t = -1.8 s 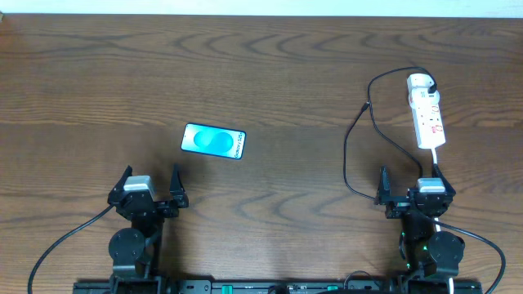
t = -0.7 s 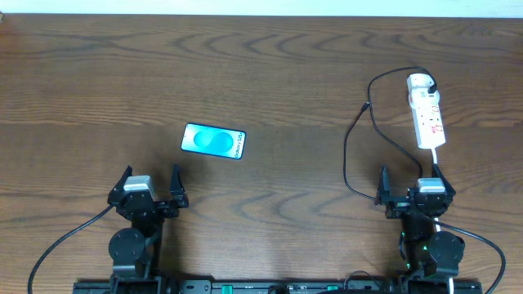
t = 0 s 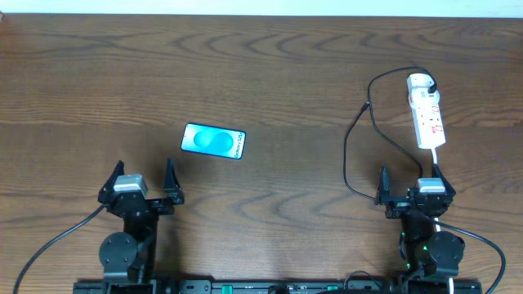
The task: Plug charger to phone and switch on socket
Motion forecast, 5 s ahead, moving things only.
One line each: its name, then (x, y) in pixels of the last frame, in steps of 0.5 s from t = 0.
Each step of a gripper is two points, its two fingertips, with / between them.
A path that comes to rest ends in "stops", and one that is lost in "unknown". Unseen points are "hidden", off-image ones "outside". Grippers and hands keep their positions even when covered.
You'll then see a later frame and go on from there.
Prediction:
robot's left gripper: (123, 163)/(169, 160) (123, 144)/(170, 142) (148, 152)/(190, 151) (164, 167)/(200, 159) (166, 133)/(201, 110) (176, 112)/(207, 83) (180, 116)/(208, 85) (190, 133)/(211, 102) (195, 145)/(209, 113) (197, 146)/(211, 114) (201, 152)/(215, 122)

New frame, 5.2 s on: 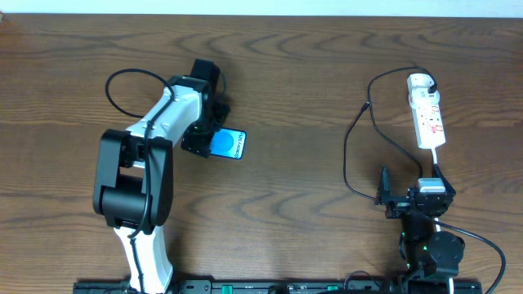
blue-screen Galaxy phone: (213, 141) (213, 141) (214, 142) (216, 144) (221, 149) (233, 152) (253, 150) (268, 141) (276, 135) stops
robot's left gripper: (205, 153)/(220, 123) (208, 158)/(223, 129) (209, 155)/(222, 131) (208, 154)/(225, 134) (211, 158)/(232, 141) (224, 159)/(246, 144) (247, 160)/(266, 142) (268, 152)/(279, 127) (273, 147)/(280, 120) stops

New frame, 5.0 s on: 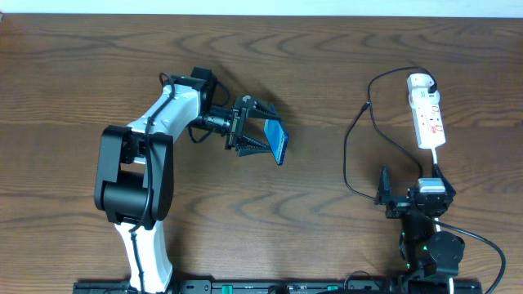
blue-screen Galaxy phone: (276, 135) (276, 135) (276, 135) (276, 135) (276, 135) (276, 135) (276, 135) (276, 135) (276, 135) (292, 123) (302, 123)
robot's left gripper: (273, 147)/(280, 120) (273, 147)/(280, 120) (273, 147)/(280, 120) (273, 147)/(280, 120) (273, 146)/(280, 119) (273, 146)/(280, 119) (273, 146)/(280, 119) (273, 146)/(280, 119) (273, 146)/(280, 119) (257, 134)/(262, 100) (174, 158)/(201, 133)
robot's right gripper: (385, 167)/(431, 167) (395, 161)/(415, 172) (391, 148)/(411, 171) (352, 127)/(374, 143) (283, 137)/(317, 140) (267, 138)/(291, 139) (266, 140)/(282, 141) (271, 141)/(275, 142) (274, 141)/(274, 141) (295, 133)/(295, 133) (303, 135)/(303, 135)

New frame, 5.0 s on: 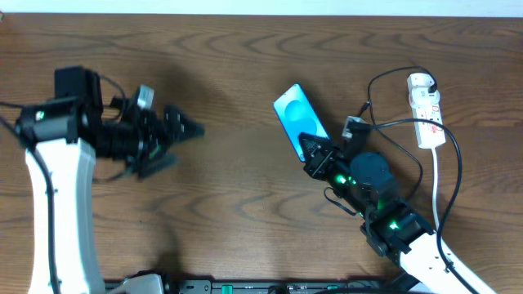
blue-screen Galaxy phone: (302, 123) (315, 107) (296, 116) (289, 117) (286, 116) (283, 116) (267, 117) (245, 124) (245, 131) (246, 136) (246, 136)
robot's left gripper: (174, 158)/(201, 133) (154, 138)/(182, 114) (246, 131)/(260, 107) (257, 122)/(263, 89) (270, 116)/(273, 98) (281, 116)/(282, 112) (282, 114)/(282, 113) (227, 144)/(228, 142) (242, 136)/(243, 135) stops
robot's right gripper: (303, 135)/(303, 135) (313, 118)/(313, 118) (295, 126)/(295, 126) (281, 133)/(281, 133) (281, 129)/(281, 129) (284, 123)/(284, 123) (279, 124)/(277, 139) (289, 127)/(325, 121) (316, 125)/(348, 136) (328, 90)/(367, 103) (328, 116)/(354, 125)

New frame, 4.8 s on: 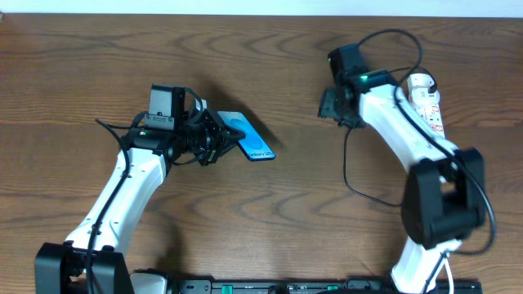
blue-screen Galaxy phone: (246, 136) (246, 136) (246, 136) (246, 136) (252, 108) (259, 83) stops
black charger cable: (381, 135) (380, 135) (380, 135) (376, 136) (365, 143) (356, 148) (352, 147) stops
robot's left gripper: (243, 136)/(244, 135) (243, 136)/(244, 135) (243, 136)/(244, 135) (243, 137)/(243, 135) (252, 112)/(253, 111) (256, 84)/(256, 83) (257, 85)/(257, 84) (258, 83)/(259, 83) (259, 84)/(259, 83) (259, 86)/(259, 86) (260, 90)/(260, 89)
robot's right gripper: (324, 110)/(348, 117) (341, 111)/(366, 123) (345, 117)/(358, 123) (339, 123)/(339, 123) (315, 114)/(315, 114) (290, 166)/(290, 166) (290, 155)/(290, 155) (284, 155)/(284, 155) (285, 158)/(285, 158) (285, 157)/(285, 157) (283, 147)/(285, 146)

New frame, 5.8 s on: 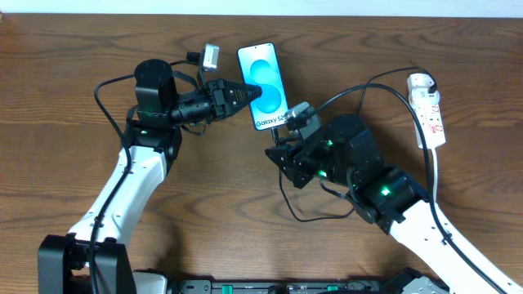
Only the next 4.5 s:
blue-screen Galaxy phone: (263, 87) (266, 83) (269, 81) (271, 80) (272, 80) (271, 82) (268, 86) (303, 57) (311, 104) (307, 111)
black charger cable: (346, 147) (347, 146) (349, 145) (351, 146) (352, 146) (353, 146) (354, 147) (362, 140) (360, 154) (360, 157)
robot's left gripper: (261, 90)/(261, 90) (260, 91)/(261, 90) (276, 98)/(277, 98) (278, 101)/(279, 101) (272, 88)/(272, 87) (271, 88)/(271, 88) (270, 95)/(271, 94) (304, 64)/(305, 64) (309, 110)/(310, 109) (305, 117)/(306, 116)
robot's right gripper: (267, 150)/(277, 142) (277, 140)/(277, 140) (271, 142)/(282, 135) (305, 137)/(335, 127) (284, 145)/(295, 142) (284, 131)/(284, 131) (326, 120)/(369, 106) (395, 128)/(445, 132) (388, 130)/(439, 134) (373, 125)/(422, 129)

